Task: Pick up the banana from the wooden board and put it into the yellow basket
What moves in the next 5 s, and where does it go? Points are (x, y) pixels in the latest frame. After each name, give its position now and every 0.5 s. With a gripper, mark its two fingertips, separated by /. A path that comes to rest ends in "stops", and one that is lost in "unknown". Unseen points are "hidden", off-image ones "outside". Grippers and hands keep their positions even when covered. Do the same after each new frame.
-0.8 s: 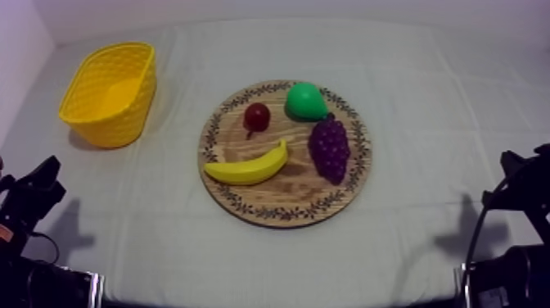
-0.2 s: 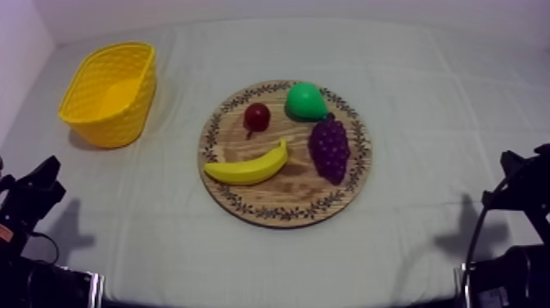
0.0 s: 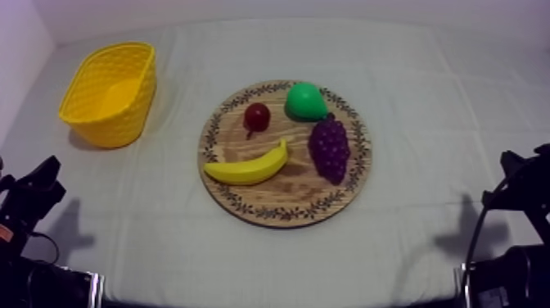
robot's left gripper: (57, 162)/(57, 162) (56, 162)/(56, 162) (56, 155)/(56, 155) (54, 87)/(54, 87) (111, 39)/(112, 40) (190, 90)/(191, 91) (211, 137)/(212, 138) (196, 126)/(222, 174) (212, 134)/(237, 184) (231, 148)/(255, 191) (242, 155)/(263, 191)

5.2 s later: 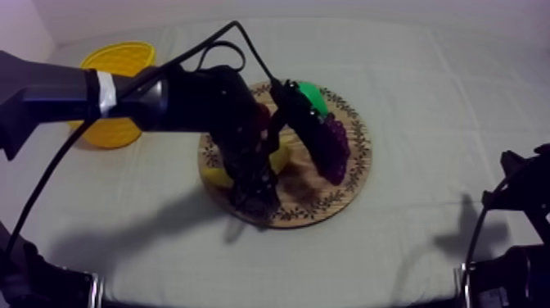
yellow banana: (248, 171) (248, 168) (205, 62) (174, 76) (143, 90) (119, 101) stops
robot's left gripper: (246, 164)/(262, 191) (247, 158)/(260, 176) (201, 63)/(217, 80) (113, 37)/(130, 46) (106, 80)/(123, 86) (103, 79)/(123, 86) (108, 72)/(113, 73) (94, 98)/(94, 98) (66, 149)/(66, 149) (57, 170)/(57, 170) (53, 168)/(54, 168)

